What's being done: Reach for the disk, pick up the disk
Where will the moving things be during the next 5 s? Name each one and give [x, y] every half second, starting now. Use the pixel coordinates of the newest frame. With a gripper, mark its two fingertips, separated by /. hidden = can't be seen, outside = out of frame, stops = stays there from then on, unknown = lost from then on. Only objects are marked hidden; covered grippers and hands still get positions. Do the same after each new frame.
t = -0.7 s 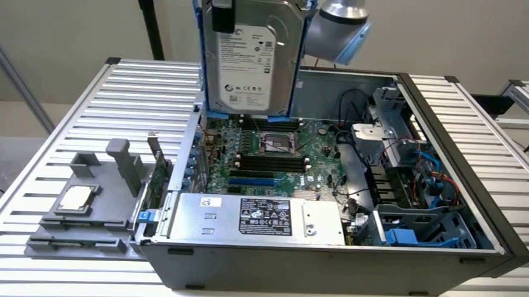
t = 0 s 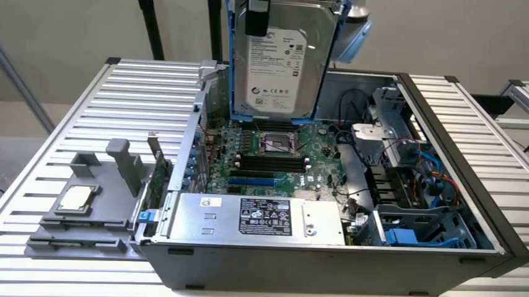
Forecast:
hard disk in blue caddy: [282, 58] [305, 60] [326, 62] [347, 64] [368, 66] [385, 70] [402, 75] [418, 79] [434, 85] [446, 96] [459, 107]
robot gripper: [255, 35]/[256, 28] [279, 38]/[279, 31] [302, 41]/[302, 33] [325, 43]/[324, 36] [347, 46]/[345, 38] [366, 50]/[364, 43] [385, 55]/[382, 47] [403, 60]/[400, 52] [422, 66]/[417, 58] [439, 77]/[434, 69] [456, 88]/[451, 80]

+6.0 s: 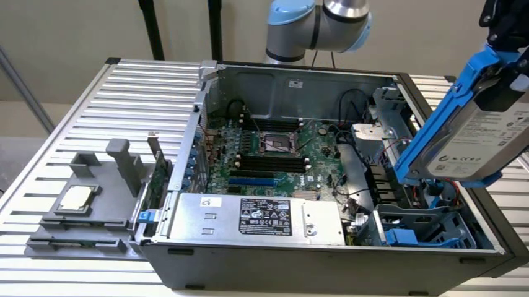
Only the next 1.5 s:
hard disk in blue caddy: [484, 128] [485, 134] [486, 140] [487, 146]
robot gripper: [491, 111]/[485, 101] [492, 118]/[486, 109] [493, 126]/[487, 116] [494, 133]/[488, 123]

